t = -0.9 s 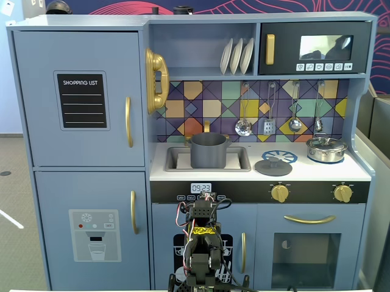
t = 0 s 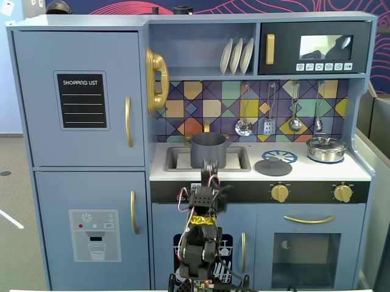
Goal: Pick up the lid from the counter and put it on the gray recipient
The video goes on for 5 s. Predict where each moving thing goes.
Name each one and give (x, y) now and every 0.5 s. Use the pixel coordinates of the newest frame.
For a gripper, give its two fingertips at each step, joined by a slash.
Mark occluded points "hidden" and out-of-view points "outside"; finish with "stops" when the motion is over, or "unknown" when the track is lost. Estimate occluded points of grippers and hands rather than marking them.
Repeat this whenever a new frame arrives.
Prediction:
gray round lid: (273, 167) (273, 167) (273, 167) (273, 167) (273, 167) (273, 167) (273, 167) (274, 154) (244, 130) (215, 131) (210, 133)
black robot gripper: (208, 182)/(213, 182) (227, 175)/(236, 175) (246, 167)/(259, 168) (259, 163)/(274, 164) (267, 162)/(280, 164) (270, 161)/(281, 163) (269, 161)/(278, 162) (269, 148)/(278, 149) (239, 124)/(249, 125) (211, 124)/(220, 124) (205, 127)/(214, 127)

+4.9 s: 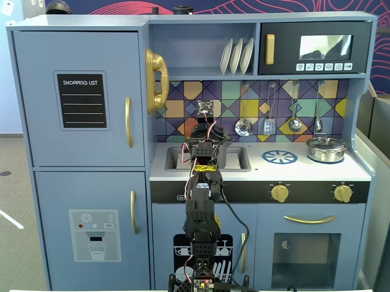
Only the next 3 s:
black robot gripper: (205, 126)/(214, 126) (204, 129)/(213, 129) (205, 130)/(216, 130) (205, 132)/(218, 132) (201, 130)/(216, 130) (201, 159)/(208, 159) (207, 205)/(211, 205)

